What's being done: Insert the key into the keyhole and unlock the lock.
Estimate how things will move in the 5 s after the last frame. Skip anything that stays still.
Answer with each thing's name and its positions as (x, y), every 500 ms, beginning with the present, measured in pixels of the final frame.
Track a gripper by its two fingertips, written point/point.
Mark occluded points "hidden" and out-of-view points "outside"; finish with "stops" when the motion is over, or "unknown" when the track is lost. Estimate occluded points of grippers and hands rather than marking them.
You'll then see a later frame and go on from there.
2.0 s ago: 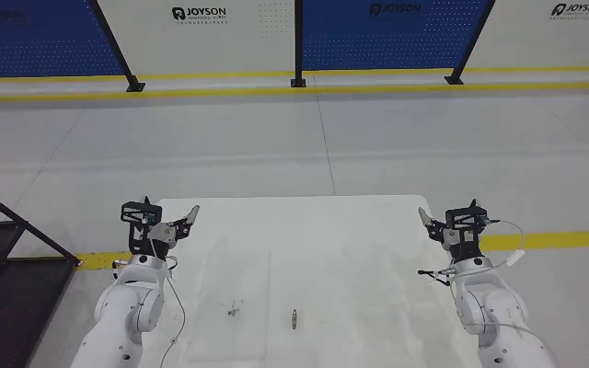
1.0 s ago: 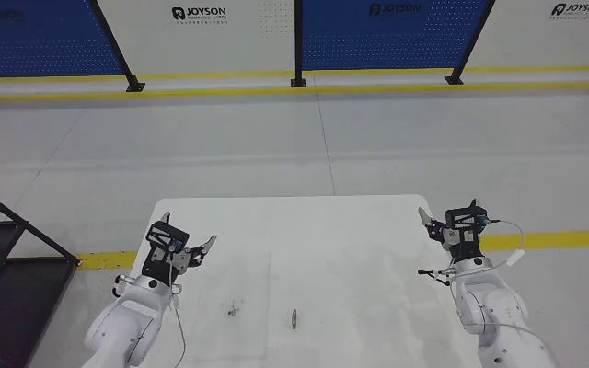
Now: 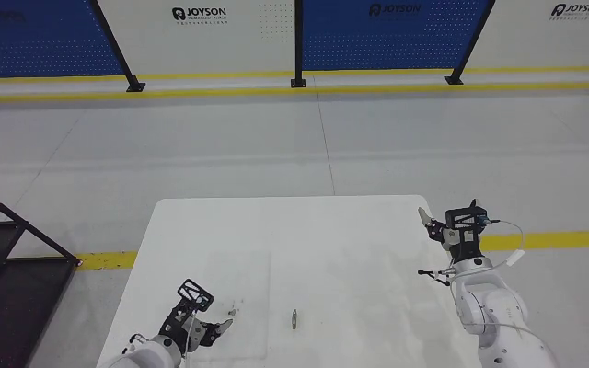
small silver key: (233, 312) (233, 312) (233, 312) hidden hidden hidden (216, 320) (213, 320) stops
robot's left gripper: (190, 293)/(234, 326) (213, 311)/(243, 328) (222, 307)/(242, 317) (229, 307)/(239, 312) (231, 309)/(232, 309) (231, 308)/(231, 309) (224, 320)/(225, 320) (210, 319)/(210, 320) stops
robot's right gripper: (417, 211)/(476, 205) (417, 211)/(476, 205) (417, 211)/(476, 205) (417, 211)/(476, 205) (417, 211)/(476, 205) (417, 211)/(476, 205) (417, 211)/(476, 205) (351, 266)/(400, 239) (304, 325)/(337, 283) (289, 341)/(325, 296) (278, 347)/(313, 302)

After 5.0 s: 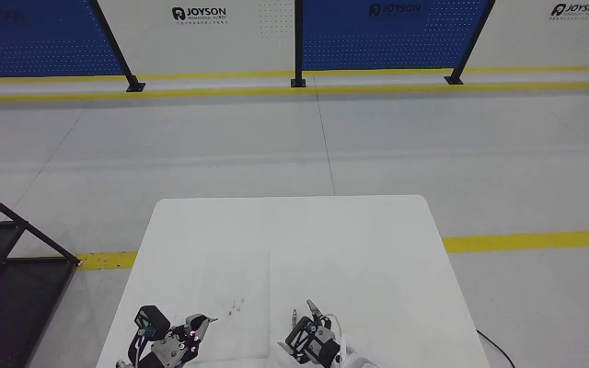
small silver key: (211, 320) (211, 320) (219, 315) (226, 309) (242, 306) (259, 305) (272, 302) (285, 300) (290, 297) stops
brass padlock: (294, 319) (294, 319) (303, 305) (311, 290) (323, 281) (315, 279) (317, 282) (317, 288) stops
robot's left gripper: (210, 319)/(210, 320) (210, 319)/(210, 320) (210, 319)/(210, 320) (224, 308)/(224, 309) (239, 306)/(239, 306) (251, 300)/(251, 300) (267, 302)/(267, 302) (279, 298)/(279, 299) (284, 296)/(284, 296) stops
robot's right gripper: (278, 347)/(313, 302) (279, 337)/(314, 301) (292, 314)/(295, 312) (307, 285)/(308, 285) (320, 275)/(321, 275) (315, 269)/(315, 269) (314, 276)/(314, 275) (316, 281)/(316, 281) stops

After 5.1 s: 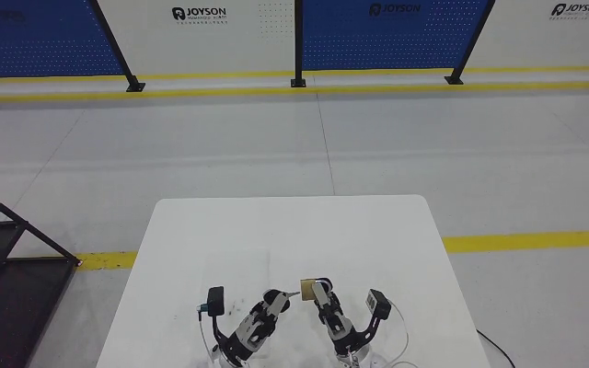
robot's left gripper: (285, 293)/(286, 294) (286, 292)/(286, 292) (288, 292)/(288, 292) (291, 293)/(291, 293) (294, 293)/(295, 294) (279, 286)/(289, 308) (288, 297)/(288, 298) (288, 293)/(290, 297) stops

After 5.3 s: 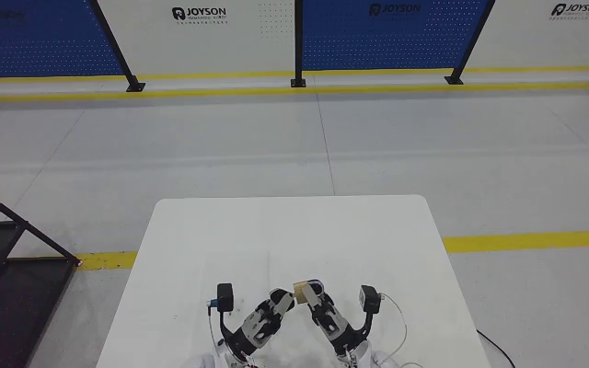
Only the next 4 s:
small silver key: (296, 294) (295, 295) (293, 295) (292, 295) (292, 294) (290, 289) (265, 300) (238, 333) (237, 341)
brass padlock: (307, 292) (306, 292) (306, 292) (305, 293) (305, 293) (303, 288) (275, 296) (246, 323) (246, 330)
robot's left gripper: (292, 294)/(292, 294) (290, 294)/(290, 295) (288, 295)/(289, 295) (287, 295)/(288, 296) (288, 295)/(288, 295) (273, 283)/(292, 300) (194, 280)/(230, 322) (160, 280)/(199, 317) (160, 280)/(199, 317)
robot's right gripper: (302, 286)/(302, 286) (301, 287)/(301, 286) (301, 287)/(301, 286) (299, 287)/(299, 287) (299, 288)/(299, 288) (301, 284)/(301, 284) (267, 285)/(268, 285) (236, 330)/(237, 330) (227, 346)/(259, 318)

